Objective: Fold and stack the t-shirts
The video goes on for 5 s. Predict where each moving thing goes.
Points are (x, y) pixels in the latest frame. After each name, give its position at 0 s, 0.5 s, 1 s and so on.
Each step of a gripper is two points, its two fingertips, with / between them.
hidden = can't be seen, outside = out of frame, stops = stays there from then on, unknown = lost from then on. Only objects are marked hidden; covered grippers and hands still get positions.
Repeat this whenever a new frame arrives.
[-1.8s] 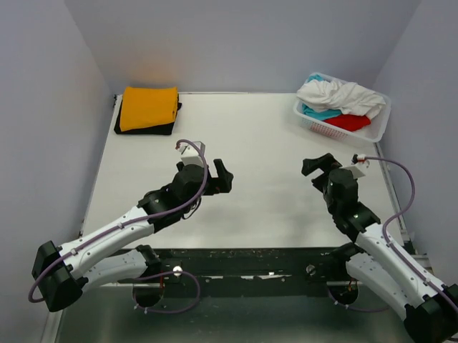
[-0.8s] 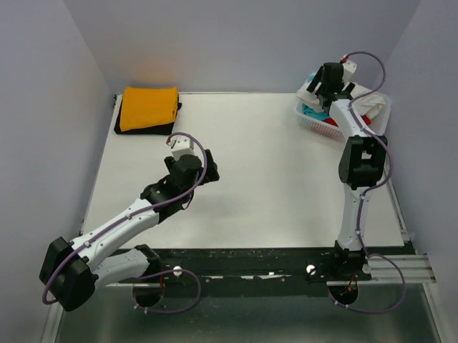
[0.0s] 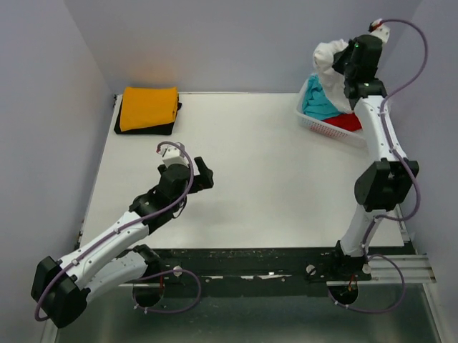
white t-shirt: (338, 76) (268, 104) (238, 139) (236, 170) (237, 168) (237, 164) (230, 144) (229, 160) (230, 178) (230, 170) (230, 168)
robot's left gripper: (187, 176)/(211, 171) (182, 182)/(206, 178) (182, 190)/(205, 186) (195, 192)/(217, 189) (208, 196)/(222, 193) (217, 185)/(217, 185) (200, 152)/(201, 152) (189, 164)/(190, 164) (204, 155)/(204, 155) (194, 146)/(219, 145) (188, 207)/(212, 204)
robot's right gripper: (335, 56)/(336, 56) (273, 57)/(274, 57) (229, 148)/(250, 149) (260, 138)/(284, 142) (257, 141)/(276, 148) (260, 148)/(263, 149) (275, 117)/(276, 117) (284, 125)/(285, 125) (281, 152)/(286, 154) (280, 146)/(303, 154) (290, 152)/(313, 161)

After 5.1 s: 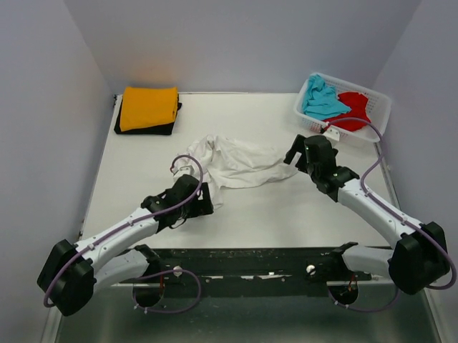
white t-shirt: (230, 168) (230, 168) (232, 165) (237, 169) (235, 171) (235, 171) (235, 171) (237, 165) (219, 153) (218, 156) (237, 139)
robot's left gripper: (189, 210)/(212, 207) (195, 205)/(217, 198) (208, 199)/(212, 198) (189, 195)/(190, 195) (185, 194)/(186, 194) (185, 195)/(186, 195) (186, 195)/(186, 195) (181, 192)/(182, 192) (146, 141)/(147, 141) (130, 98)/(131, 99) (157, 49)/(158, 49)
robot's right gripper: (288, 154)/(311, 162) (288, 156)/(311, 165) (290, 157)/(313, 166) (294, 167)/(317, 177) (293, 184)/(313, 191) (290, 175)/(309, 182) (289, 173)/(303, 177) (294, 171)/(295, 171) (320, 108)/(320, 108) (344, 81)/(344, 81) (315, 76)/(315, 76)

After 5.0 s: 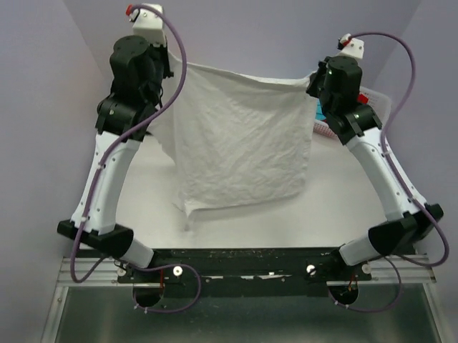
white t-shirt: (237, 139) (215, 77) (247, 131) (245, 154) (245, 170) (250, 180) (251, 182) stops
robot's left gripper: (157, 47)/(158, 48) (153, 27)/(154, 27) (204, 157)/(204, 157) (214, 203)/(215, 203) (209, 230)/(210, 230) (196, 238)/(215, 240) (199, 222)/(222, 225) (194, 230)/(216, 223) (178, 231)/(202, 222) (195, 160)/(218, 155) (210, 126)/(226, 116)
robot's right gripper: (315, 75)/(315, 75) (324, 57)/(324, 57) (309, 140)/(309, 140) (320, 167)/(321, 167) (325, 198)/(325, 198) (319, 208)/(342, 217) (301, 172)/(324, 181) (281, 190)/(302, 199) (296, 191)/(317, 202) (290, 171)/(312, 179) (290, 172)/(312, 180)

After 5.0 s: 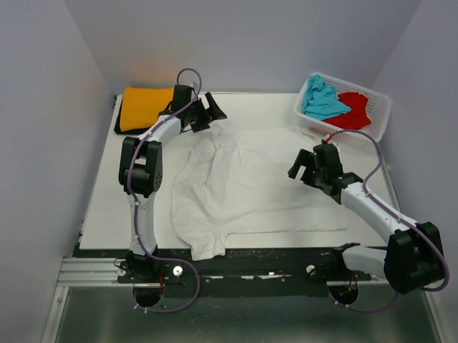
white t-shirt: (253, 185) (254, 187) (255, 188) (259, 189) (262, 189) (264, 190) (264, 190) (264, 191) (267, 195) stops
robot's left gripper: (210, 125)/(226, 116) (212, 147)/(227, 135) (200, 152)/(219, 142) (201, 150)/(220, 142) (202, 151)/(221, 142) (204, 146)/(223, 137) (202, 147)/(220, 135) (204, 152)/(218, 138) (204, 142)/(214, 126) (201, 144)/(214, 126) (180, 176)/(198, 162)
robot's right gripper: (290, 172)/(312, 180) (292, 173)/(314, 181) (293, 175)/(315, 183) (297, 172)/(317, 183) (306, 174)/(326, 186) (236, 184)/(253, 182) (208, 193)/(224, 186) (206, 201)/(222, 194) (214, 212)/(230, 204) (216, 203)/(233, 194) (206, 131)/(227, 132)

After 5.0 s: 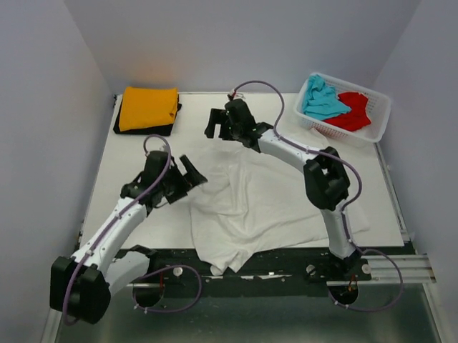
white t-shirt: (268, 197) (267, 194) (264, 186) (260, 182) (258, 182) (257, 182) (251, 181) (244, 181) stops
robot's left gripper: (186, 192)/(205, 179) (208, 215)/(229, 208) (206, 214)/(227, 206) (195, 217)/(217, 209) (197, 185)/(218, 175) (207, 187)/(227, 178) (198, 187)/(219, 177) (189, 170)/(211, 162) (199, 210)/(224, 208) (185, 254)/(208, 256) (193, 257)/(196, 257)
robot's right gripper: (204, 134)/(225, 135) (195, 151)/(215, 150) (212, 123)/(230, 127) (214, 109)/(229, 117) (201, 116)/(217, 117) (191, 125)/(207, 127) (193, 112)/(207, 120) (198, 107)/(216, 110) (264, 147)/(287, 153) (289, 177)/(312, 187) (293, 181)/(316, 193)

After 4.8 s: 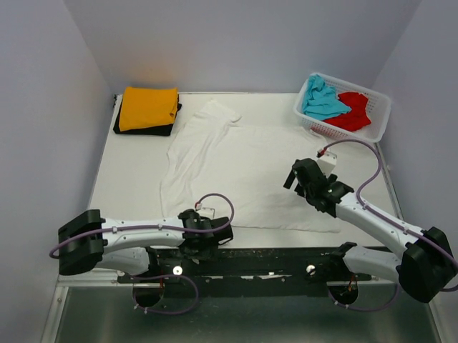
white t-shirt: (244, 179) (244, 179) (244, 178) (244, 177) (244, 174) (244, 166) (243, 158) (243, 155) (243, 155) (244, 164) (248, 190)
robot's left gripper: (189, 258)/(209, 260) (193, 251)/(194, 251) (199, 245)/(200, 245) (200, 237)/(201, 237) (204, 227)/(204, 227) (203, 196)/(203, 196) (198, 170)/(199, 170) (191, 152)/(207, 150) (191, 163)/(214, 157) (204, 178)/(225, 170) (204, 220)/(226, 211)
robot's right gripper: (290, 180)/(313, 190) (297, 188)/(319, 201) (306, 213)/(324, 232) (313, 216)/(318, 224) (314, 214)/(315, 214) (312, 189)/(312, 189) (310, 170)/(310, 170) (307, 159)/(313, 164) (282, 164)/(302, 175) (274, 168)/(293, 177) (284, 195)/(302, 207)

